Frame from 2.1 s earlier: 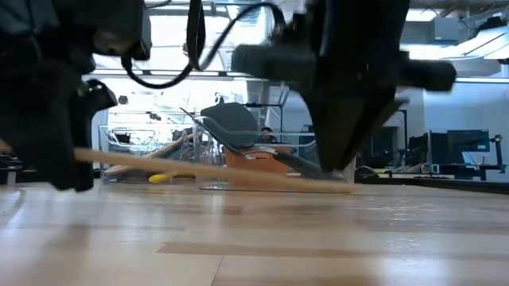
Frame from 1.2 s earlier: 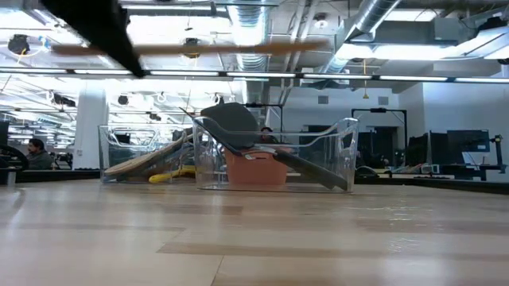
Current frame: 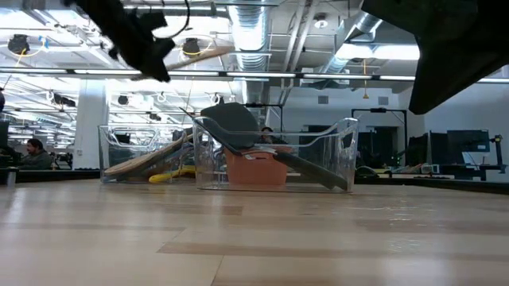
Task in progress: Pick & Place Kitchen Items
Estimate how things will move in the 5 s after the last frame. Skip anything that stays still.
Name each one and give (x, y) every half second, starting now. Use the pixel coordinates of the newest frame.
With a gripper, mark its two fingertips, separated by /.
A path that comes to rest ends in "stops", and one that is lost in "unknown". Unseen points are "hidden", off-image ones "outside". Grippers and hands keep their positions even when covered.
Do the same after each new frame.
wooden spatula: (185, 63) (178, 107) (165, 130) (163, 133) (156, 149) stops
robot's left gripper: (164, 79)/(167, 79) (160, 124)/(163, 124) (151, 145)/(154, 144) (148, 150)/(152, 149) (149, 147)/(157, 144) (172, 120)/(175, 116) (176, 90)/(176, 90) (173, 90)/(173, 90) (181, 52)/(181, 52) (143, 27)/(143, 27) (124, 24)/(124, 24)
robot's right gripper: (413, 111)/(413, 111) (416, 113)/(416, 113) (416, 113)/(416, 113) (416, 113)/(416, 113) (420, 114)/(420, 114) (413, 113)/(413, 113) (327, 79)/(327, 79) (277, 74)/(277, 74) (327, 44)/(327, 44) (364, 18)/(364, 18) (389, 23)/(389, 23)

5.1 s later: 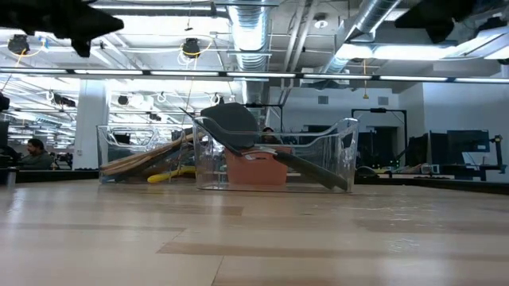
robot's left gripper: (125, 25)/(125, 25) (124, 28)/(124, 28) (124, 28)/(124, 28) (124, 34)/(124, 34) (131, 66)/(131, 66) (132, 73)/(132, 73) stops
robot's right gripper: (395, 24)/(395, 24) (421, 11)/(421, 11) (428, 18)/(428, 18) (429, 18)/(429, 18) (420, 64)/(420, 64) stops

